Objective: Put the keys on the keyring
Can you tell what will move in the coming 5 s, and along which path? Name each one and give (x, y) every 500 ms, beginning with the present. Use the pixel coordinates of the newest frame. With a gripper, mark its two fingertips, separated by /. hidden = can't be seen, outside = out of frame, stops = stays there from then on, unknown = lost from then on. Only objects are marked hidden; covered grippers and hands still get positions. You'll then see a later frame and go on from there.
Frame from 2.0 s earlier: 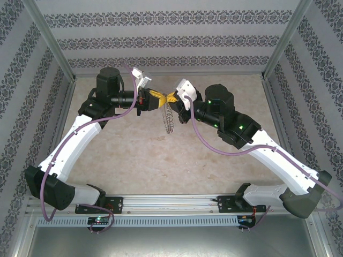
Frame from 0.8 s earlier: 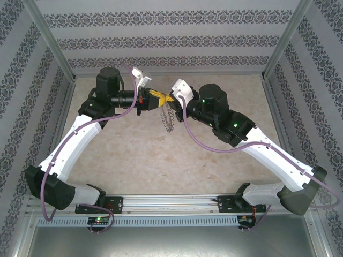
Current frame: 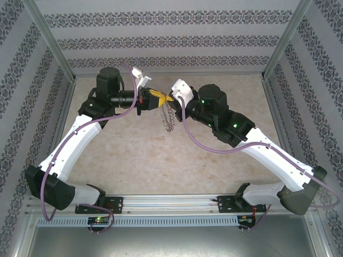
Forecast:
key with yellow tag: (167, 98) (171, 99) (173, 100) (172, 103) (172, 103) (172, 103) (172, 103) (170, 103) (169, 102) stops
robot's right gripper: (169, 96)/(169, 95) (174, 91)/(175, 90) (176, 92)/(177, 92) (173, 98)/(174, 97) (170, 99)/(170, 98) (170, 99)/(170, 99) (173, 95)/(173, 94) (169, 97)/(170, 97) (170, 99)/(170, 98) (169, 96)/(169, 95) (168, 97)/(168, 96)

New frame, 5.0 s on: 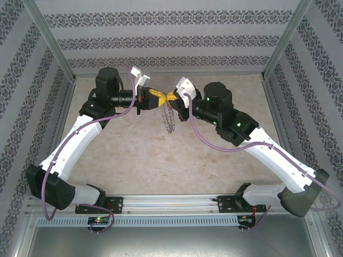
metal ring disc with keyrings: (168, 113) (168, 112) (168, 112) (168, 111) (168, 111) (167, 113) (168, 113) (164, 122) (159, 133) (155, 141) (152, 145)
key with yellow tag: (169, 100) (168, 99) (167, 98) (168, 98) (169, 98) (173, 99) (176, 98) (180, 104) (184, 113) (188, 121) (192, 128)
robot's left gripper: (166, 99)/(166, 99) (166, 99)/(166, 99) (166, 98)/(166, 98) (166, 98)/(166, 98) (166, 97)/(166, 97) (165, 99)/(165, 99) (165, 100)/(165, 100) (165, 98)/(165, 98) (159, 115)/(159, 115) (156, 131)/(156, 131) (159, 138)/(159, 138)
robot's right gripper: (168, 97)/(168, 96) (168, 95)/(168, 95) (169, 95)/(169, 94) (169, 94)/(170, 94) (170, 94)/(170, 93) (174, 90)/(175, 90) (180, 91)/(180, 90) (178, 95)/(178, 94) (191, 98)/(191, 98) (191, 120)/(191, 120) (195, 126)/(195, 126)

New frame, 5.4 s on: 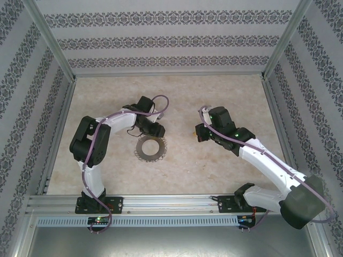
key with yellow tag: (196, 133) (197, 136) (199, 139) (196, 141) (190, 143) (187, 144) stops
robot's left gripper: (157, 134)/(163, 136) (156, 135)/(163, 138) (160, 147)/(165, 151) (163, 145)/(168, 148) (153, 139)/(158, 141) (150, 139)/(155, 140) (146, 138)/(152, 138) (143, 136)/(149, 135) stops
robot's right gripper: (197, 128)/(197, 128) (199, 128)/(200, 128) (201, 133)/(202, 133) (198, 141)/(198, 141) (188, 141)/(188, 141) (180, 140)/(185, 139) (167, 137)/(171, 136) (165, 142)/(169, 141) (163, 142)/(166, 141) stops

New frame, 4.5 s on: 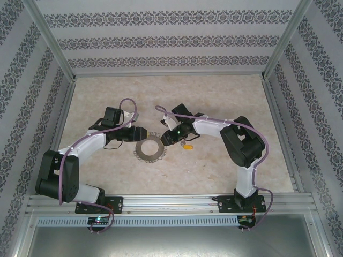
metal ring disc with keyrings: (150, 147) (149, 148) (149, 148) (149, 148) (160, 139) (161, 122) (159, 111) (161, 114) (165, 116) (166, 119) (165, 120)
robot's left gripper: (143, 136)/(148, 135) (142, 136)/(148, 135) (142, 135)/(148, 135) (142, 135)/(147, 135) (144, 130)/(147, 130) (145, 98)/(148, 103) (153, 87)/(154, 92) (160, 96)/(162, 103) (159, 99)/(161, 105) (161, 101)/(162, 105) (162, 104)/(162, 104)
robot's right gripper: (162, 143)/(166, 142) (163, 144)/(166, 143) (163, 144)/(165, 143) (163, 145)/(164, 145) (162, 134)/(162, 134) (162, 108)/(162, 107) (162, 98)/(162, 97) (163, 100)/(163, 100) (164, 103)/(164, 103) stops

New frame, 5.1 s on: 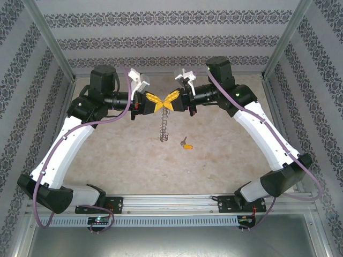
metal ring disc with keyrings: (165, 120) (165, 116) (167, 114) (166, 112) (165, 114) (165, 117) (166, 120) (168, 118) (169, 120) (167, 122) (162, 123)
robot's left gripper: (162, 104)/(162, 104) (163, 101)/(163, 101) (163, 98)/(163, 98) (164, 96)/(164, 96) (162, 98)/(163, 102) (164, 100)/(165, 106) (166, 102)/(166, 108) (167, 106)/(167, 107) (168, 107)/(168, 107) (164, 110)/(164, 110) (155, 118)/(155, 118)
robot's right gripper: (164, 105)/(164, 104) (169, 105)/(170, 98) (170, 102)/(171, 96) (169, 98)/(169, 97) (169, 102)/(170, 102) (172, 105)/(172, 105) (171, 107)/(171, 107) (171, 107)/(171, 107) (173, 107)/(174, 98) (186, 105)/(194, 99) (182, 122)/(190, 121)

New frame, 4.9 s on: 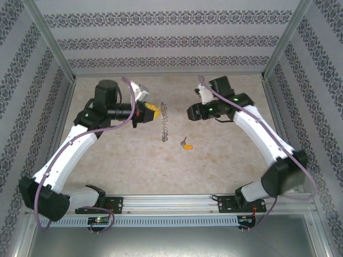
metal ring disc with keyrings: (165, 122) (154, 130) stops
robot's left gripper: (160, 112)/(160, 112) (152, 121)/(152, 121) (149, 122)/(149, 122) (148, 123)/(148, 123) (148, 123)/(148, 123) (148, 123)/(148, 123) stops
robot's right gripper: (188, 116)/(197, 114) (178, 141)/(187, 140) (177, 145)/(183, 142) (180, 147)/(184, 145) (183, 147)/(186, 144) (186, 145)/(186, 145) (187, 139)/(187, 139) (184, 140)/(191, 136) (183, 144)/(187, 141) (184, 144)/(187, 142) (186, 142)/(187, 142)

